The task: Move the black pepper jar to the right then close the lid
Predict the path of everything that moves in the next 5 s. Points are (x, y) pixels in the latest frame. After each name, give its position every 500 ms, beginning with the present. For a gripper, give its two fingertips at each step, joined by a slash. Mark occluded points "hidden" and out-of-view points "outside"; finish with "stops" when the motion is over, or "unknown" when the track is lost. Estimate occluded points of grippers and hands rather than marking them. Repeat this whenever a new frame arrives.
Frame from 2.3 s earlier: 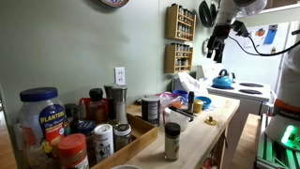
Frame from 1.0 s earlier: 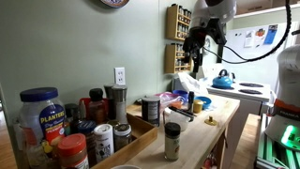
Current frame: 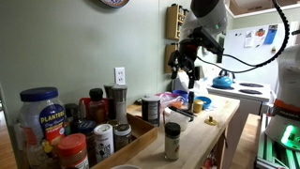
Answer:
black pepper jar with flip lid: (172, 141) (172, 141) (172, 141) (172, 141) (172, 142) (172, 142) (172, 139) (173, 134) (174, 132) stops
gripper: (190, 88)/(175, 80) (184, 110)/(164, 104) (183, 121)/(160, 115) (184, 129)/(159, 124) (185, 134)/(161, 129) (181, 136)/(166, 134) (181, 135)/(166, 132) (181, 129)/(167, 126) (184, 126)/(169, 123) (188, 116)/(165, 113) (189, 100)/(169, 98)

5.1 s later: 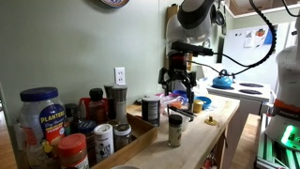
gripper: (188, 98)/(168, 97) (184, 98)/(166, 100) (184, 102)/(167, 107) (186, 101)/(169, 107) (188, 101)/(172, 107) (185, 100)/(168, 106) (186, 98)/(169, 104) stops

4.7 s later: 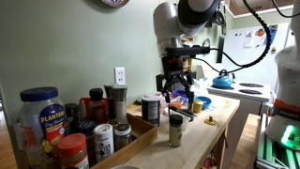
gripper: (187, 97)/(169, 102) (188, 98)/(170, 104) (192, 98)/(174, 105) (196, 102)/(178, 109) (198, 105)/(180, 113) (196, 108)/(178, 115) (197, 111)/(178, 118) (198, 115)/(179, 121) (196, 112)/(177, 117) (190, 101)/(171, 103) (181, 109)/(173, 110)

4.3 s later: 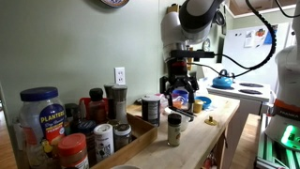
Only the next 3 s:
gripper: (192, 103)/(172, 106) (184, 106)/(172, 107) (177, 115)/(177, 115) (177, 116)/(177, 116) (180, 106)/(169, 106) (186, 91)/(166, 90) (186, 89)/(166, 88)

